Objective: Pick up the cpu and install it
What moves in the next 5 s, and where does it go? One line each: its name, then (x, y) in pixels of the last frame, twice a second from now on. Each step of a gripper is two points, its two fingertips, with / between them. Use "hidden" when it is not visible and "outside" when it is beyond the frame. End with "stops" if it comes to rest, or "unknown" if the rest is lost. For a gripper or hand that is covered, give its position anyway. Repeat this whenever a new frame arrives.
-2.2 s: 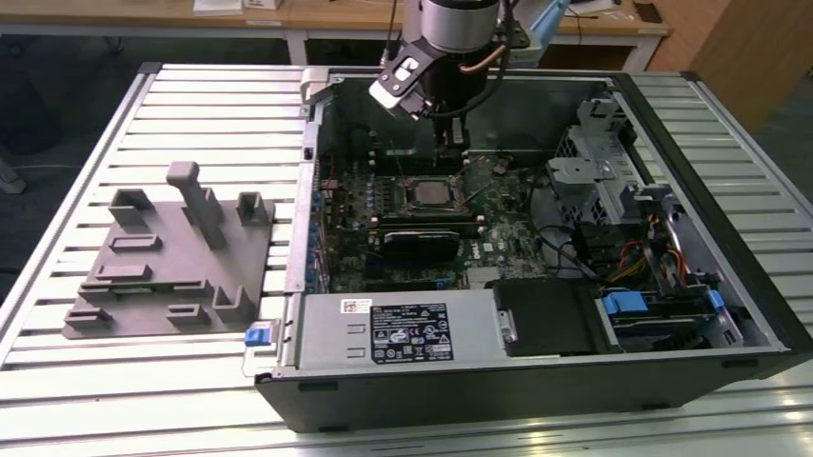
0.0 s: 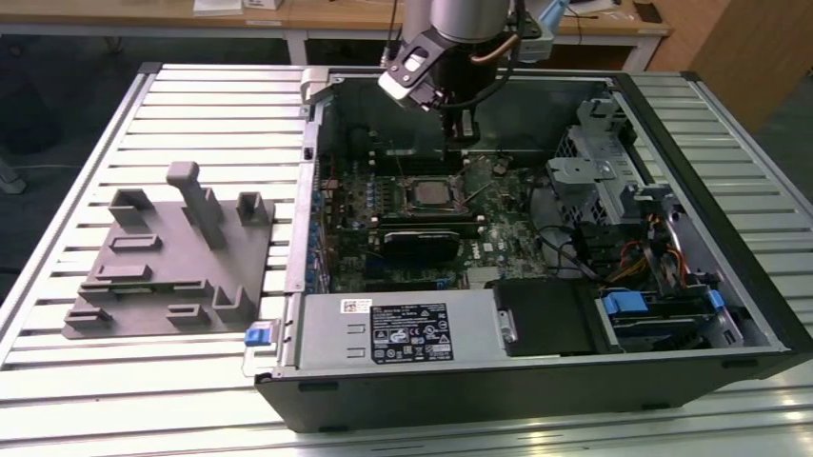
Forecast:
gripper: (450, 166)/(450, 166) (455, 166)/(455, 166) (460, 166)/(460, 166) (461, 165)/(461, 164) (461, 165)/(461, 164) (462, 165)/(462, 165) (467, 166)/(467, 165) (471, 166)/(471, 166) stops

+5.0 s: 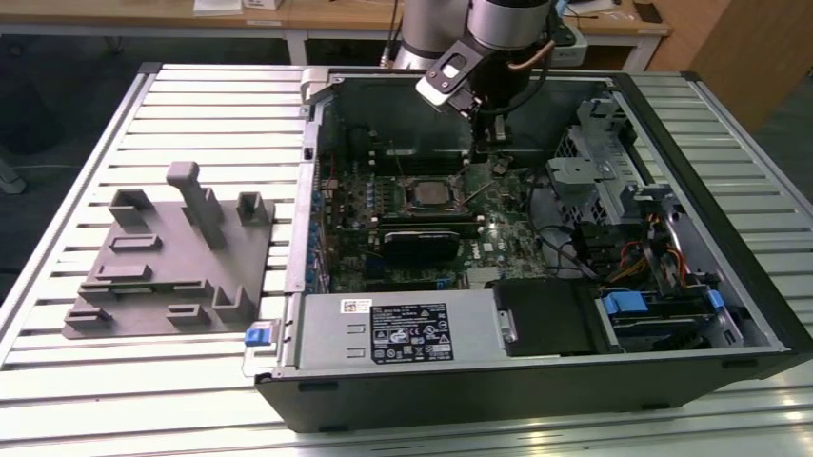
gripper: (476, 167)/(476, 167) (478, 167)/(478, 167) (480, 168)/(480, 167) (482, 168)/(481, 167) (484, 168)/(484, 167) (487, 168)/(486, 167) (489, 168)/(489, 168) (493, 169)/(493, 169) stops

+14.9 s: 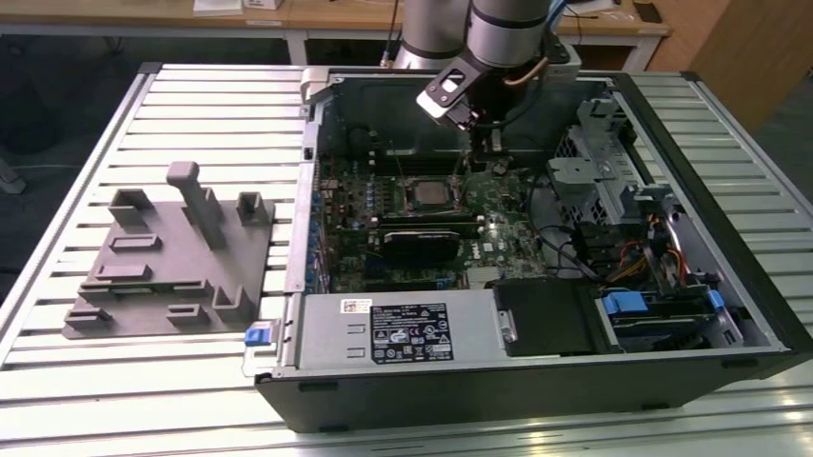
gripper: (474, 176)/(474, 175) (473, 176)/(473, 175) (472, 176)/(472, 175) (471, 176)/(471, 175) (470, 176)/(470, 176) (468, 176)/(468, 176) (466, 177)/(466, 176) (464, 177)/(463, 177) (460, 178)/(460, 178) stops

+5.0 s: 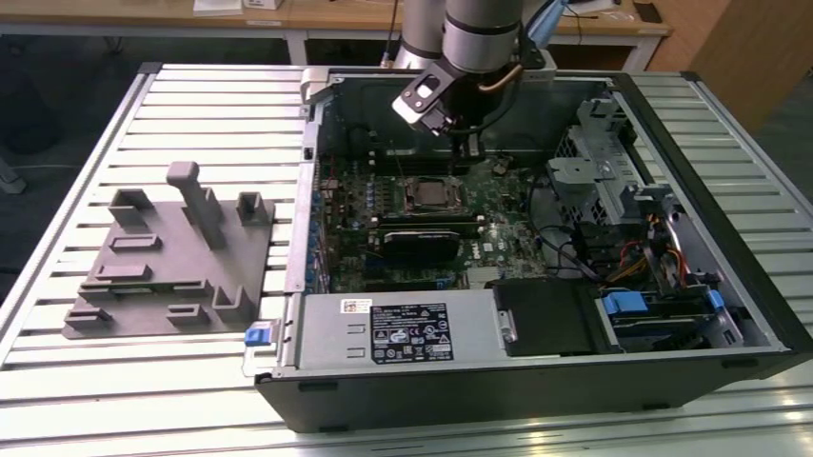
gripper: (456, 179)/(456, 179) (454, 180)/(454, 179) (450, 181)/(450, 181) (441, 184)/(441, 183) (433, 186)/(433, 186) (427, 190)/(427, 190) (421, 193)/(421, 193) (417, 197)/(417, 196) (418, 199)/(418, 198) (423, 199)/(423, 198) (425, 195)/(425, 194)

